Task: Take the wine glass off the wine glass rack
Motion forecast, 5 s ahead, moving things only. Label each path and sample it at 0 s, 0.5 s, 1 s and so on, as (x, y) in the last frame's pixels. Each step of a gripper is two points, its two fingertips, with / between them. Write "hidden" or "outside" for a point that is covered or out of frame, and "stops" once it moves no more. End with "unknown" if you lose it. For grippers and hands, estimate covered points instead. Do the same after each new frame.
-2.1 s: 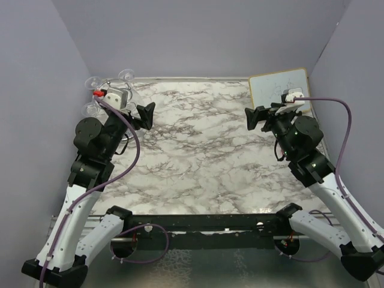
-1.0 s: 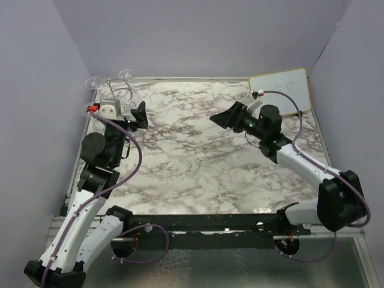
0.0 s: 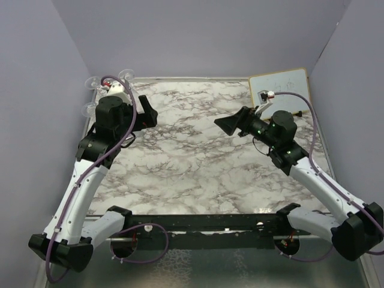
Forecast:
robot's left gripper: (133, 116)/(156, 112) (117, 117)/(134, 105) (119, 119)/(125, 106) (120, 112)/(124, 103) (121, 111)/(124, 104) (122, 110)/(124, 106) (123, 109)/(124, 106) (124, 108)/(124, 107) (124, 107)/(124, 106) (125, 106)/(125, 106) (126, 105)/(126, 104)
robot's right gripper: (216, 120)/(228, 119) (232, 115)/(249, 111) (232, 117)/(248, 114) stops

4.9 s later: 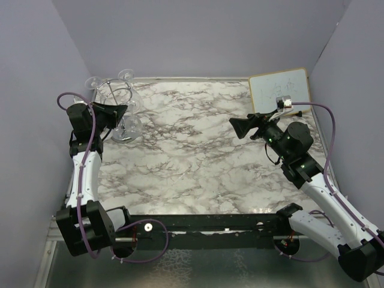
clear wine glass: (132, 120) (143, 120) (154, 121) (173, 130) hidden hidden (197, 136) (197, 137) (197, 140) stops
robot's left gripper: (126, 106)/(126, 105) (127, 104)/(127, 103) (149, 108)/(150, 108) (176, 122)/(176, 122) (188, 132)/(189, 132) (199, 140)/(200, 141) (209, 156)/(210, 157) (209, 163)/(209, 164) (209, 169)/(210, 170) stops
robot's right gripper: (232, 118)/(249, 114) (232, 118)/(249, 114) (229, 119)/(246, 116) (217, 127)/(233, 123) (207, 138)/(216, 130) (215, 119)/(225, 118) (211, 130)/(217, 138) (202, 141)/(206, 149) (196, 145)/(200, 152) stops

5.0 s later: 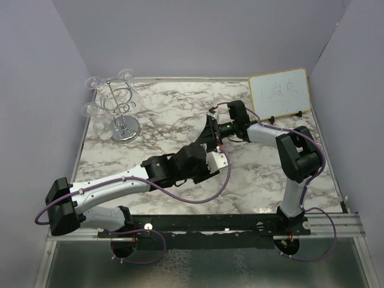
clear wine glass: (199, 141) (208, 137) (241, 116) (265, 117) (259, 122) (258, 121) (261, 121) (261, 125) stops
robot's left gripper: (208, 165)/(211, 173) (195, 137)/(208, 158) (167, 117)/(187, 133) (160, 116)/(181, 129) (160, 115)/(181, 129) (160, 115)/(181, 129) (160, 116)/(181, 129) (160, 116)/(181, 129) (160, 116)/(181, 129) (155, 114)/(177, 125) (145, 114)/(169, 120)
robot's right gripper: (195, 145)/(199, 151) (196, 143)/(200, 148) (233, 119)/(247, 122) (260, 120)/(277, 123) (252, 124)/(268, 123) (251, 122)/(267, 122) (253, 122)/(268, 123) (251, 125)/(273, 125) (271, 102)/(296, 105) (215, 111)/(231, 104) (201, 138)/(217, 129)

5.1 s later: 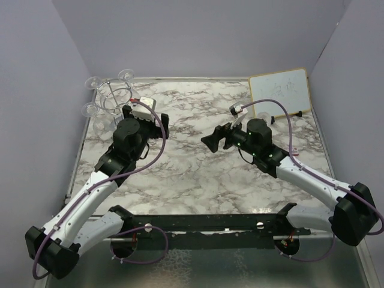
robot's left gripper: (144, 112)/(167, 118) (116, 89)/(141, 86) (76, 108)/(92, 91) (82, 125)/(88, 106) (87, 122)/(89, 110) (86, 117)/(87, 109) (87, 115)/(88, 110) (87, 114)/(87, 111) (86, 111)/(86, 111) stops
robot's right gripper: (202, 139)/(218, 129) (204, 140)/(220, 130) (208, 138)/(224, 129) stops

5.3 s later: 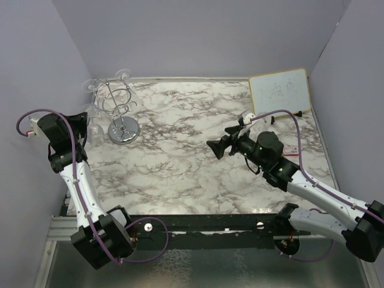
clear wine glass: (94, 129) (91, 132) (84, 131) (82, 99) (118, 70) (150, 88) (182, 106) (188, 119) stops
robot's left gripper: (84, 113)/(84, 113) (83, 114)/(83, 114) (76, 112)/(76, 112) (77, 85)/(78, 84) (115, 64)/(115, 64) (162, 77)/(162, 78) (199, 125)/(199, 125) (205, 142)/(205, 142) (205, 141)/(206, 141) (199, 133)/(200, 133) (201, 130)/(201, 130)
robot's right gripper: (208, 141)/(225, 129) (208, 141)/(225, 129) (208, 141)/(225, 129) (206, 142)/(224, 130) (206, 143)/(223, 132) (214, 121)/(235, 113) (218, 103)/(242, 98) (213, 106)/(234, 101) (208, 115)/(226, 110) (216, 131)/(226, 123) (213, 139)/(213, 130)

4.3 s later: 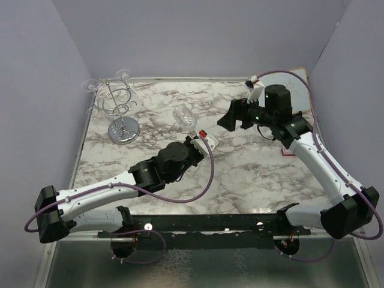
clear wine glass: (187, 121) (189, 120) (192, 118) (195, 119) (198, 121) (204, 122) (211, 121) stops
robot's left gripper: (205, 140)/(205, 140) (199, 131)/(199, 131) (202, 130)/(203, 130) (206, 132)/(206, 133) (205, 131)/(211, 138) (198, 121)/(215, 133) (194, 125)/(210, 125) (201, 127)/(215, 127) (208, 126)/(220, 125) (207, 124)/(221, 124) (207, 121)/(220, 121)
robot's right gripper: (218, 123)/(233, 117) (213, 138)/(216, 128) (213, 141)/(212, 133) (211, 138)/(210, 134) (213, 142)/(212, 141) (216, 149)/(216, 147) (221, 152)/(221, 150) (221, 154)/(221, 152) stops

